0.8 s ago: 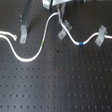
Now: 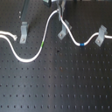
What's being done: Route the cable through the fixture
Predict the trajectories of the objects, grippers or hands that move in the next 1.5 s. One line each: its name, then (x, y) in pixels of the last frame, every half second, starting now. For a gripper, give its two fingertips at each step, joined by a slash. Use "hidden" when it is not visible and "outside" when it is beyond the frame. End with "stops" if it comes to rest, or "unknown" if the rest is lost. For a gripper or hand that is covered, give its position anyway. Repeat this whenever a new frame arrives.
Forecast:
robot gripper: (60, 20)/(62, 18) (60, 20)/(62, 18) (60, 21)/(62, 19) (61, 24)/(63, 22)

